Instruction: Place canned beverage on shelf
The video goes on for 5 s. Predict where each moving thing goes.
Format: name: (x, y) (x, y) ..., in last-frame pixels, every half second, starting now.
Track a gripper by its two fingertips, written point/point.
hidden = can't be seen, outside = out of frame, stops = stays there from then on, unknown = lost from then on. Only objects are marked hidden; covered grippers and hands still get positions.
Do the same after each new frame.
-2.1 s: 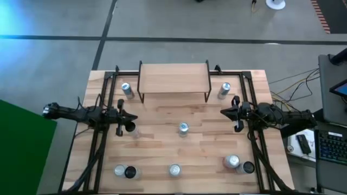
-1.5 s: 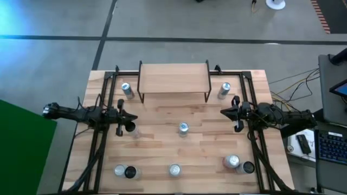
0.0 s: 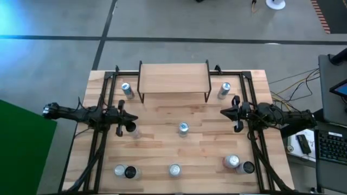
robot's left gripper: (138, 118)/(138, 118) (138, 118)/(138, 118) (137, 110)/(137, 110) (134, 101)/(134, 101) (125, 90)/(125, 90) (122, 86)/(125, 88) (120, 84)/(125, 87) (118, 82)/(130, 88) (119, 85)/(131, 90) (122, 85)/(130, 89) (122, 82)/(130, 85)
robot's right gripper: (219, 113)/(219, 113) (219, 113)/(219, 113) (223, 108)/(223, 108) (220, 102)/(221, 100) (223, 94)/(227, 88) (220, 91)/(225, 85) (216, 89)/(221, 84) (213, 88)/(218, 82) (212, 85)/(218, 79) (207, 88)/(212, 83) (208, 90)/(212, 85)

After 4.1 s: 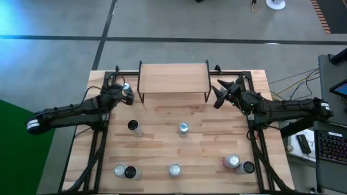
slim teal beverage can: (127, 90) (128, 89) (128, 84) (132, 68) (144, 63) (156, 62) (162, 62) (164, 62) stops
robot's left gripper: (119, 86)/(130, 90) (124, 85)/(131, 89) (122, 79)/(129, 83) (126, 62)/(133, 67) (146, 54)/(152, 60) (151, 55)/(156, 61) (159, 55)/(163, 62) (163, 55)/(166, 61) (164, 56)/(167, 65) (151, 60)/(155, 70) (144, 87)/(148, 96)
robot's right gripper: (211, 86)/(216, 81) (206, 89)/(211, 84) (208, 90)/(213, 85) stops

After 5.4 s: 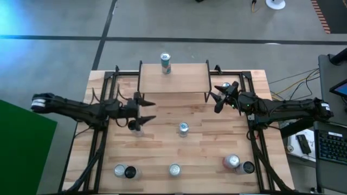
slim teal beverage can: (183, 129) (183, 129) (183, 129) (183, 129) (183, 129) (180, 124) (168, 104) (165, 85) (164, 75) (165, 72) (166, 73)
robot's left gripper: (156, 104)/(157, 116) (171, 108)/(173, 119) (180, 117)/(182, 128) (180, 120)/(182, 133) (186, 121)/(188, 135) (185, 122)/(186, 130) (168, 93)/(170, 102) (162, 72)/(164, 80) (170, 70)/(172, 77) (167, 65)/(170, 72) (167, 64)/(170, 72)

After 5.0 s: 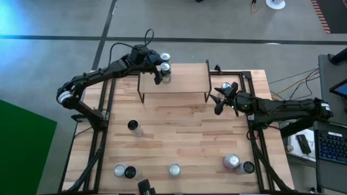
slim teal beverage can: (224, 90) (224, 90) (224, 90) (224, 90) (224, 90) (224, 90) (222, 90) (213, 100) (204, 110) hidden (186, 112)
robot's left gripper: (167, 64)/(170, 72) (152, 56)/(156, 65) (156, 82)/(158, 92) (157, 84)/(160, 94) (158, 85)/(161, 95) (157, 83)/(160, 93) (159, 81)/(163, 91) (174, 86)/(178, 95) (175, 92)/(178, 100) (164, 90)/(168, 97) (165, 91)/(169, 98)
robot's right gripper: (210, 94)/(214, 89) (213, 88)/(219, 83) (222, 87)/(229, 80) (223, 88)/(234, 82) (222, 88)/(230, 83) (223, 88)/(230, 84) (222, 87)/(229, 83) (216, 95)/(222, 90) (197, 112)/(202, 106) (185, 113)/(190, 106) (185, 110)/(190, 99)

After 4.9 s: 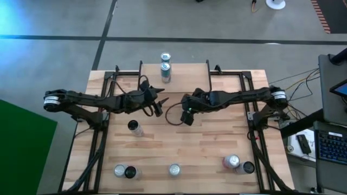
slim teal beverage can: (186, 112) (186, 112) (186, 113) (186, 113) (186, 113) (186, 112) (182, 109) (168, 93) (166, 86) (165, 82) (164, 82)
robot's left gripper: (165, 90)/(168, 97) (169, 100)/(173, 106) (173, 107)/(178, 116) (182, 107)/(188, 117) (183, 106)/(190, 115) (185, 104)/(191, 111) (183, 101)/(188, 108) (169, 83)/(173, 92) (169, 79)/(172, 87) (167, 73)/(170, 81) (165, 74)/(169, 81)
robot's right gripper: (183, 112)/(188, 101) (201, 99)/(207, 88) (208, 100)/(214, 90) (208, 98)/(215, 89) stops

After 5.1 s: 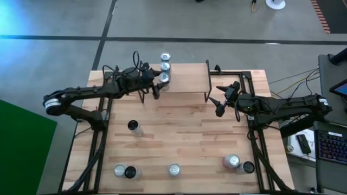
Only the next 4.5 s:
robot's left gripper: (165, 73)/(169, 81) (164, 70)/(169, 80) (147, 63)/(154, 72) (153, 87)/(157, 99) (160, 94)/(164, 106) (170, 99)/(173, 111) (173, 109)/(175, 121) stops
robot's right gripper: (209, 97)/(216, 88) (209, 98)/(216, 88) (209, 98)/(216, 88) (215, 111)/(219, 102) (225, 127)/(231, 118) (242, 156)/(248, 145) (248, 173)/(253, 161) (247, 176)/(252, 162) (247, 173)/(253, 162) (251, 172)/(255, 163)

